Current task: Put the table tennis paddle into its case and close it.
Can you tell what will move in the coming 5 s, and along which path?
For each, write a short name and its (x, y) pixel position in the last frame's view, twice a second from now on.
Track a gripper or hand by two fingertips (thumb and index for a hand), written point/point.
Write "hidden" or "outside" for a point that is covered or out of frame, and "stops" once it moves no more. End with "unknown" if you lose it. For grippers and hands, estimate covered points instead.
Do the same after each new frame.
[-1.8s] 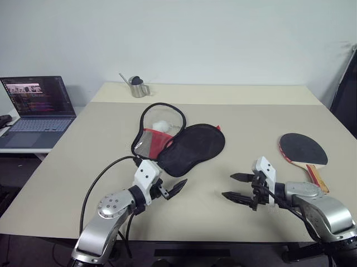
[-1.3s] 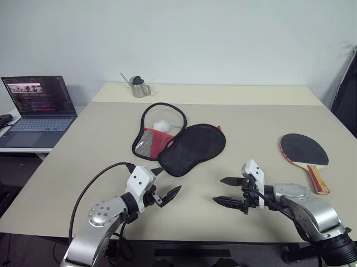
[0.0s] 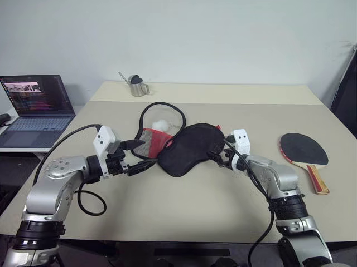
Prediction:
black and red paddle case: (176, 141) (175, 140) (173, 139) (181, 141) (201, 144) (211, 144) (218, 144) (219, 145) stops
white plush zipper charm: (161, 127) (160, 127) (158, 127) (163, 127) (174, 127) (182, 128) (186, 128) stops
left gripper: (146, 142)/(157, 161) (145, 143)/(156, 162) (144, 144)/(155, 163) (150, 145)/(160, 166) (163, 148)/(172, 170) (172, 147)/(181, 169) (178, 146)/(187, 169) (179, 147)/(188, 170) (185, 142)/(194, 166) (195, 138)/(203, 163) (205, 138)/(212, 165)
right gripper: (215, 146)/(207, 154) (213, 147)/(208, 152) (208, 149)/(204, 153) (216, 149)/(213, 152) (239, 148)/(238, 150) (250, 145)/(249, 147) (258, 141)/(257, 143) (261, 134)/(259, 137) (270, 132)/(264, 135) (289, 140)/(278, 144) (311, 157)/(297, 164)

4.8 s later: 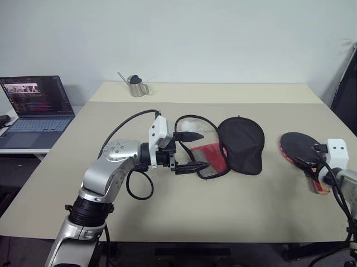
table tennis paddle: (305, 155) (305, 155) (303, 154) (296, 151) (297, 147) (260, 133) (241, 132) (239, 136) (240, 139) stops
left gripper: (204, 137)/(211, 164) (206, 139)/(213, 167) (205, 141)/(211, 168) (201, 143)/(207, 170) (185, 140)/(193, 165) (182, 141)/(190, 165) (180, 142)/(189, 165) (180, 143)/(189, 166) (180, 144)/(189, 167) (180, 144)/(189, 167) (167, 143)/(179, 164)
right gripper: (307, 151)/(293, 159) (317, 166)/(303, 172) (310, 165)/(298, 170) (303, 166)/(296, 169) (305, 162)/(297, 164) (268, 149)/(260, 150) (249, 147)/(242, 149) (245, 151)/(238, 153) (245, 152)/(239, 154) (245, 148)/(229, 151) (247, 136)/(232, 144)

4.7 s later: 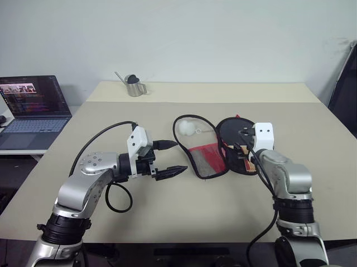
table tennis paddle: (240, 140) (240, 140) (241, 140) (243, 140) (245, 141) (243, 140) (242, 140) (243, 140) (244, 141) (237, 140) (232, 140)
black and red paddle case: (220, 146) (220, 146) (221, 146) (223, 146) (229, 143) (235, 144) (242, 145) (243, 145) (244, 145) (237, 145) (232, 144)
left gripper: (178, 144)/(188, 167) (160, 143)/(172, 161) (148, 142)/(164, 156) (168, 140)/(182, 151) (195, 131)/(206, 145) (203, 125)/(214, 141) (211, 118)/(221, 137) (188, 123)/(198, 143) (179, 121)/(191, 141) (178, 124)/(190, 144) (173, 133)/(184, 153)
right gripper: (249, 139)/(234, 144) (245, 133)/(231, 143) (243, 129)/(228, 143) (246, 132)/(233, 146) (255, 137)/(243, 152) (266, 141)/(251, 152) (278, 144)/(259, 152) (271, 143)/(254, 149) (269, 148)/(252, 152) (255, 150)/(244, 152) (243, 151)/(238, 152)

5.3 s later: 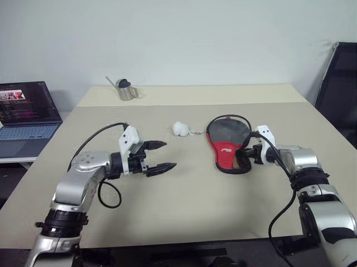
table tennis paddle: (230, 141) (210, 150) (209, 164) (209, 179) (211, 186) (215, 188) stops
black and red paddle case: (230, 143) (210, 155) (209, 171) (209, 187) (211, 196) (215, 197) stops
white plush zipper charm: (180, 129) (177, 129) (179, 134) (180, 140) (183, 144) (189, 145) stops
left gripper: (167, 144)/(177, 164) (161, 168)/(167, 192) (161, 179)/(164, 207) (162, 190)/(162, 222) (163, 197)/(161, 231) (164, 198)/(163, 232) (167, 189)/(169, 219) (166, 164)/(175, 187) (162, 140)/(176, 154) (175, 133)/(188, 144) (185, 140)/(196, 151)
right gripper: (239, 151)/(236, 152) (216, 163)/(213, 165) (216, 179)/(213, 181) (219, 195)/(216, 198) (220, 204)/(217, 207) (225, 205)/(221, 209) (232, 190)/(223, 199) (227, 166)/(213, 180) (207, 165)/(194, 179) (204, 164)/(191, 178) (204, 164)/(191, 178)

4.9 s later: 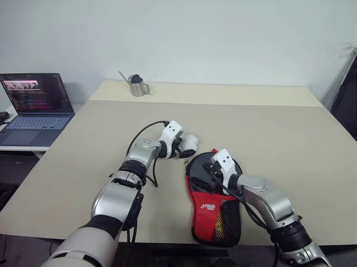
white plush zipper charm: (190, 144) (190, 144) (190, 144) (195, 143) (209, 139) (221, 139) (228, 144) (222, 146) stops
left gripper: (185, 140)/(196, 151) (186, 142)/(194, 150) (186, 145)/(192, 150) (191, 143)/(197, 148) (206, 138)/(211, 143) (219, 137)/(224, 142) (227, 141)/(231, 146) (216, 136)/(227, 146) (196, 125)/(208, 141) (196, 138)/(204, 158) (209, 161)/(219, 180)
right gripper: (202, 165)/(190, 179) (208, 164)/(195, 175) (210, 168)/(198, 178) (209, 173)/(197, 183) (210, 177)/(198, 188) (211, 182)/(200, 193) (211, 184)/(200, 194) (209, 182)/(197, 193) (213, 179)/(200, 190) (230, 164)/(216, 176) (246, 143)/(232, 154)
human hand: outside outside outside outside outside (37, 115)/(52, 126) (33, 126)/(54, 133) outside outside outside outside

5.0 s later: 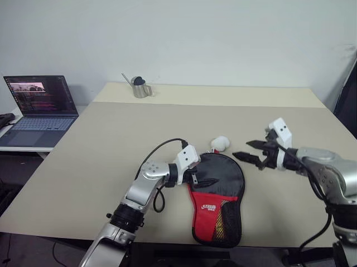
table tennis paddle: (217, 190) (217, 190) (217, 190) (217, 190) (218, 190) (220, 191) (221, 192) (224, 193) (226, 195) stops
black and red paddle case: (217, 199) (217, 199) (217, 199) (217, 199) (218, 199) (219, 200) (221, 201) (223, 202) (225, 204) stops
white plush zipper charm: (220, 144) (220, 144) (221, 144) (221, 143) (231, 149) (254, 165) (270, 186) (269, 216) (268, 247) (262, 266) (253, 266)
left gripper: (209, 161)/(219, 180) (211, 170)/(220, 189) (211, 170)/(220, 190) (212, 169)/(222, 189) (213, 170)/(223, 189) (216, 170)/(224, 190) (219, 171)/(226, 191) (221, 172)/(229, 193) (223, 174)/(231, 195) (225, 175)/(232, 196) (227, 174)/(234, 196)
right gripper: (246, 143)/(232, 154) (231, 129)/(218, 136) (224, 136)/(211, 144) (222, 138)/(214, 143) (230, 145)/(224, 149) (253, 161)/(247, 164) (267, 182)/(261, 185) (267, 211)/(261, 215) (267, 240)/(261, 246) (264, 262)/(258, 266) (254, 261)/(249, 266)

